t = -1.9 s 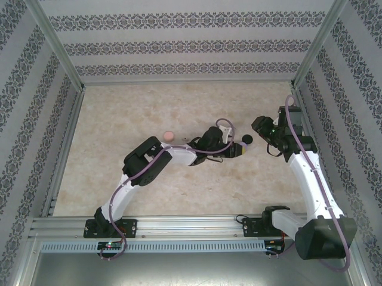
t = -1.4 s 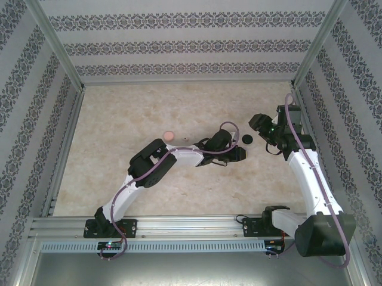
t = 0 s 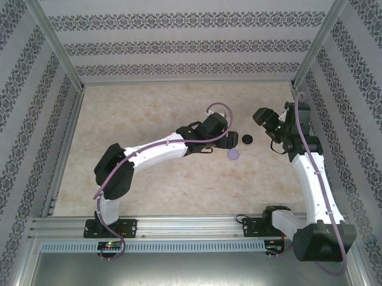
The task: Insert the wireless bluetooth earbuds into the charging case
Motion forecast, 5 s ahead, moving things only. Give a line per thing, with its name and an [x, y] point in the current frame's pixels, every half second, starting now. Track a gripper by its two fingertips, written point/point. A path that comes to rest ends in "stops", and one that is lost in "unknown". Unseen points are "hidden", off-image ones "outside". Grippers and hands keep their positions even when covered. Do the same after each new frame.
pink round charging case: hidden hidden [169, 136] [169, 136] [169, 136] [169, 137] [166, 141] [164, 143] [162, 145] stops
robot's left gripper: [215, 137]/[234, 139] [192, 113]/[215, 120] [154, 102]/[177, 103] [120, 114]/[140, 105] [110, 119]/[128, 107] [111, 119]/[129, 106] [113, 119]/[131, 107] [109, 117]/[127, 104] [109, 115]/[126, 102] [110, 114]/[127, 102] [100, 108]/[117, 94]
robot's right gripper: [257, 115]/[268, 126] [255, 116]/[266, 127] [229, 118]/[242, 125] [183, 118]/[198, 120] [163, 125]/[176, 125] [159, 128]/[171, 129] [157, 146]/[168, 146] [157, 132]/[170, 132] [155, 139]/[166, 139] [155, 145]/[169, 144] [151, 142]/[166, 137]

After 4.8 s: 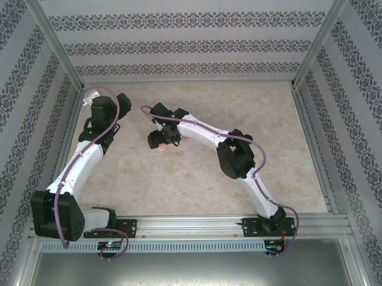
pink round charging case: [162, 146] [162, 146] [162, 147] [162, 147] [166, 148] [185, 131] [202, 119] [208, 117] stops
robot's left gripper: [105, 112]/[122, 99] [97, 108]/[114, 93] [97, 108]/[114, 93] [99, 109]/[114, 94] [107, 118]/[120, 101] [126, 122]/[137, 108] [164, 120]/[175, 115] [187, 125]/[195, 123] [200, 122]/[205, 121] [204, 120]/[208, 120] [207, 118]/[209, 118]
robot's right gripper: [155, 145]/[169, 141] [155, 147]/[169, 141] [157, 148]/[169, 142] [157, 150]/[167, 144] [162, 150]/[169, 146] [176, 131]/[184, 130] [200, 116]/[207, 120] [207, 113]/[213, 120] stops

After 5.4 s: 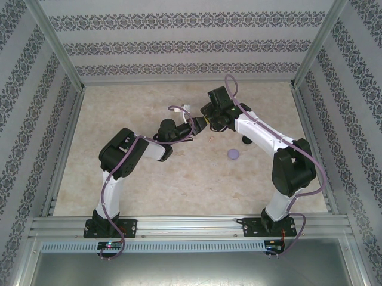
pink round charging case: [207, 118] [203, 115] [201, 115] [199, 119] [198, 117] [199, 116] [199, 115] [199, 114] [200, 115] [204, 118] [201, 126]
robot's left gripper: [207, 118]/[208, 118] [206, 121]/[207, 121] [199, 116]/[200, 117] [198, 121]/[199, 122] [197, 118]/[198, 119] [198, 117]/[199, 118] [198, 116]/[199, 117] [199, 116]/[199, 116] [198, 116]/[200, 118] [187, 111]/[193, 114] [188, 120]/[192, 125]
robot's right gripper: [206, 112]/[212, 121] [218, 95]/[227, 108] [213, 118]/[222, 123] [200, 121]/[208, 122] [210, 128]/[217, 131] [206, 122]/[212, 123] [203, 118]/[208, 119] [201, 117]/[204, 117] [202, 116]/[202, 116] [209, 123]/[209, 123] [204, 127]/[204, 127]

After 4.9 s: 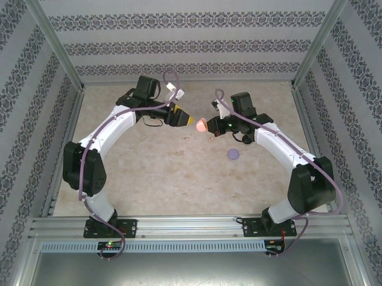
pink round charging case: [202, 125] [195, 129] [193, 129] [191, 129] [191, 129] [182, 122] [170, 108] [158, 97] [148, 90] stops
robot's left gripper: [187, 116]/[193, 121] [189, 127]/[192, 131] [190, 130]/[192, 133] [190, 132]/[192, 134] [191, 133]/[191, 134] [184, 130]/[185, 131] [173, 112]/[174, 113] [154, 95]/[157, 96] [150, 93]/[153, 93] stops
robot's right gripper: [206, 126]/[207, 126] [200, 130]/[200, 130] [196, 129]/[197, 129] [196, 129]/[196, 129] [196, 128]/[196, 128] [200, 121]/[209, 118] [199, 127]/[210, 128] [190, 126]/[202, 127] [182, 128]/[194, 127] [185, 133]/[197, 131] [186, 138]/[198, 135]

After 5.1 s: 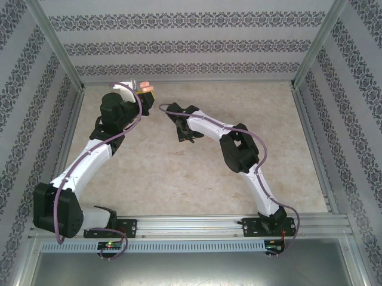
pink round charging case: [146, 88] [146, 88] [148, 87] [149, 87] [149, 87] [149, 87] [149, 93] [154, 110] [172, 109] [191, 108] [202, 107]
robot's left gripper: [149, 92]/[152, 92] [149, 92]/[152, 92] [150, 93]/[153, 94] [151, 91]/[154, 91] [151, 91]/[154, 91] [151, 91]/[154, 91] [152, 93]/[155, 93] [153, 119]/[156, 120] [181, 127]/[183, 129] [202, 111]/[204, 114] [204, 109]/[206, 113]
robot's right gripper: [186, 138]/[198, 135] [186, 141]/[198, 138] [182, 134]/[193, 132] [182, 143]/[191, 140] [183, 142]/[190, 139] [185, 142]/[189, 140] [189, 142]/[191, 141] [202, 118]/[204, 117] [208, 98]/[211, 97] [212, 98]/[215, 98] [204, 101]/[207, 100]

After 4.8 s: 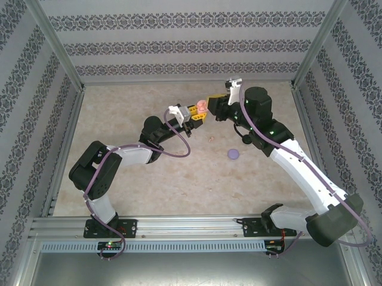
pink round charging case: [202, 107] [202, 107] [202, 107] [202, 107] hidden hidden [193, 106] [182, 110] [176, 112] stops
pink earbud: hidden hidden hidden hidden hidden hidden [196, 107] [185, 111] [179, 113] stops
robot's left gripper: [204, 109]/[206, 113] [204, 110]/[206, 113] [204, 109]/[206, 113] [205, 109]/[207, 113] [205, 110]/[207, 113] [204, 108]/[206, 111] [195, 108]/[198, 111] [183, 112]/[185, 115] [178, 114]/[180, 117] stops
robot's right gripper: [208, 99]/[211, 98] [202, 103]/[204, 103] [201, 104]/[204, 104] [201, 106]/[203, 105] [196, 108]/[206, 105] [219, 87]/[233, 87] [216, 102]/[230, 107] [207, 117]/[220, 122] [208, 131]/[218, 136] [208, 132]/[217, 137] [208, 136]/[216, 140]

